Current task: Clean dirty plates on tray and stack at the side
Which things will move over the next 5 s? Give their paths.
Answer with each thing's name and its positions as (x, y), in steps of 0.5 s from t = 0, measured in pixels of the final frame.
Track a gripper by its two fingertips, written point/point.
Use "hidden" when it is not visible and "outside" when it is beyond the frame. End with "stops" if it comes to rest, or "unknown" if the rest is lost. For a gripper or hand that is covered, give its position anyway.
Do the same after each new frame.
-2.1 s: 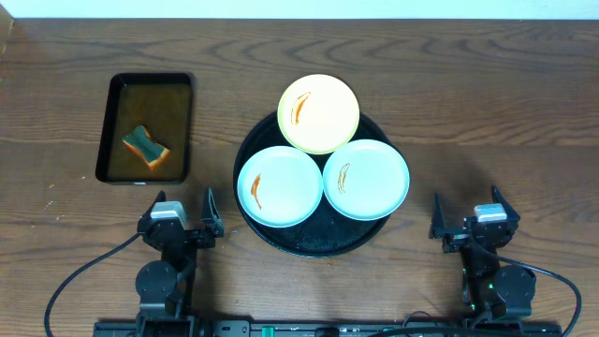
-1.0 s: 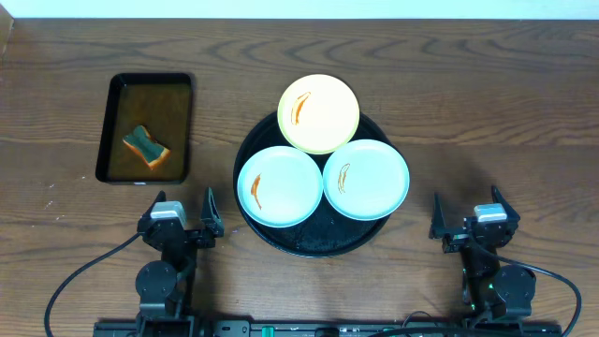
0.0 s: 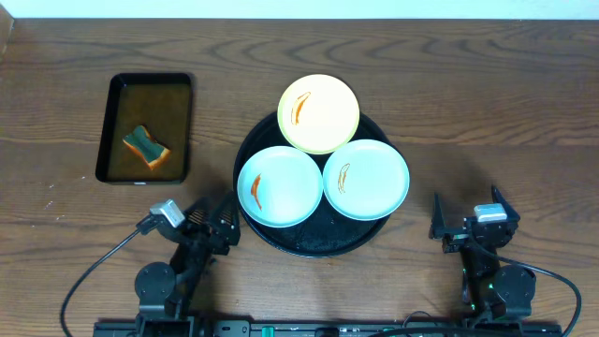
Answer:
robot's left gripper: (212, 196)/(235, 193) (199, 186)/(219, 185) (127, 174)/(173, 150) (96, 118)/(135, 92) (103, 125)/(135, 99) (129, 154)/(159, 133) (146, 153)/(170, 135) (140, 165)/(165, 144) (143, 160)/(154, 151) (135, 153)/(156, 134) (136, 156)/(157, 137)

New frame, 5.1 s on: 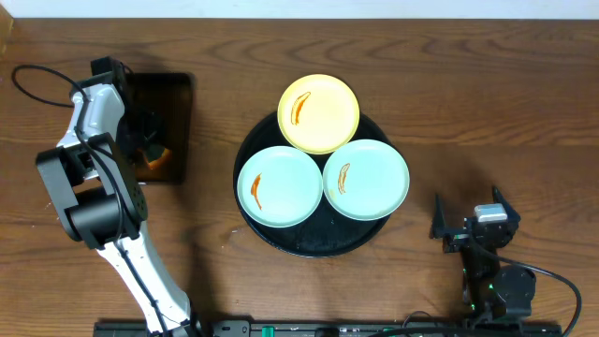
green and orange sponge: (147, 147) (147, 148) (122, 109) (112, 83) (129, 86) (104, 35) (129, 74) (83, 15) (72, 10) (80, 18) (130, 72)
robot's left gripper: (133, 160)/(159, 136) (147, 152)/(149, 150) (123, 116)/(124, 114) (107, 79)/(109, 78) (121, 79)/(122, 78) (104, 39)/(106, 38) (120, 63)/(122, 63) (98, 37)/(101, 36) (113, 54)/(115, 54) (73, 9)/(76, 9) (142, 94)/(144, 93)

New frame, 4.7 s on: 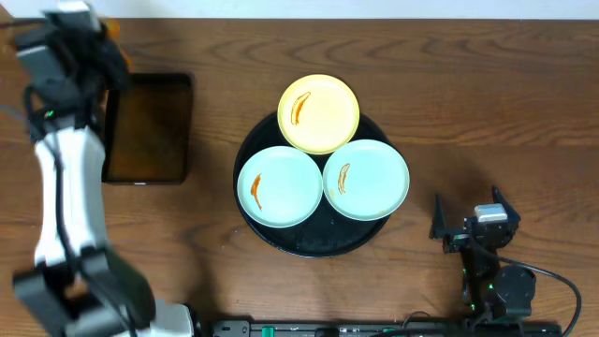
green and orange sponge: (111, 44) (142, 91) (144, 97) (145, 98) (144, 102) (142, 107) (90, 51) (130, 98) (89, 48) (116, 65) (166, 106)
robot's left gripper: (113, 52)/(115, 52) (141, 94)/(143, 94) (143, 99)/(145, 99) (143, 100)/(145, 99) (121, 68)/(124, 68) (105, 56)/(108, 56) (91, 50)/(94, 50) (134, 104)/(136, 104) (64, 23)/(67, 23) (124, 97)/(126, 96) (130, 88)/(133, 87)

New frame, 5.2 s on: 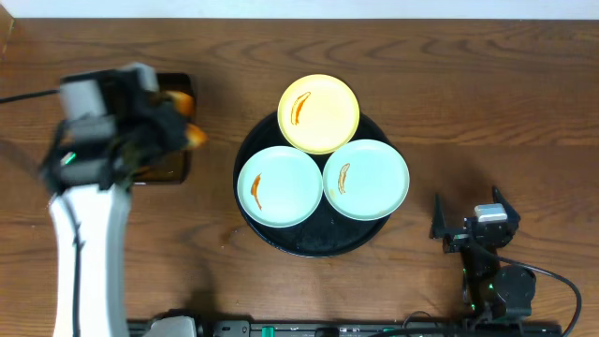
green and orange sponge: (183, 120) (245, 150) (281, 173) (290, 180) stops
robot's left gripper: (189, 123)/(191, 122) (282, 170)/(284, 170) (286, 177)/(299, 174) (281, 166)/(295, 163) (246, 148)/(285, 143) (235, 152)/(274, 147) (229, 151)/(269, 146) (227, 153)/(267, 148) (226, 159)/(266, 153) stops
robot's right gripper: (437, 193)/(490, 187) (437, 193)/(490, 187) (437, 193)/(490, 187) (437, 193)/(490, 187) (437, 193)/(490, 187) (429, 193)/(481, 184) (437, 199)/(484, 172) (389, 139)/(415, 116) (340, 128)/(358, 125) (321, 133)/(365, 132) (305, 118)/(336, 115)

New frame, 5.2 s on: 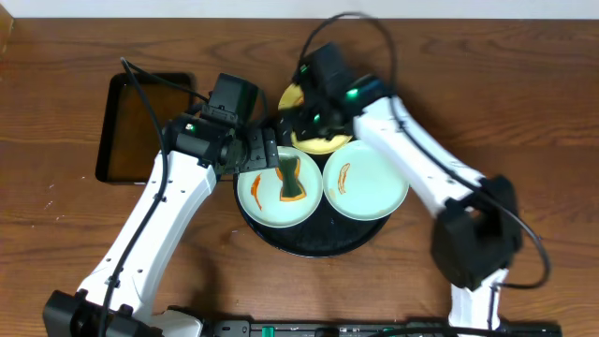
robot's left gripper: (223, 158)/(269, 152) (223, 158)/(269, 152) (223, 158)/(269, 152) (223, 158)/(269, 152) (223, 158)/(269, 151) (223, 158)/(269, 151) (225, 155)/(271, 148) (249, 170)/(289, 164) (264, 184)/(299, 175) (269, 191)/(300, 184) (272, 187)/(299, 183)
robot's right gripper: (278, 135)/(318, 128) (296, 147)/(312, 144) (311, 155)/(321, 152) (313, 162)/(323, 159) (312, 168)/(319, 166) (315, 170)/(315, 170) stops

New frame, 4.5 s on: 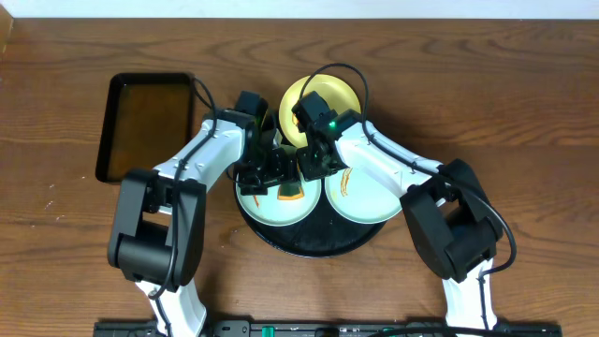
green and orange sponge: (288, 179) (289, 179) (287, 181) (281, 184) (261, 186) (256, 180) (273, 173) (263, 174) (240, 177) (247, 171) (240, 171)
light blue plate: (368, 183) (368, 183) (368, 183) (368, 183) (368, 183) (368, 183) (368, 183) (368, 183) (357, 187) stops
round black tray: (317, 178) (317, 178) (317, 178) (317, 178) (317, 178) (317, 178) (317, 178) (317, 178) (307, 182) stops
robot's left gripper: (269, 191)/(300, 184) (272, 187)/(299, 183) (283, 186)/(293, 184) (281, 187)/(283, 187) (248, 191)/(250, 191) (242, 186)/(243, 185) (273, 176)/(275, 175) (262, 177)/(264, 177) (228, 184)/(230, 184) (237, 168)/(239, 167) (247, 196)/(249, 195)

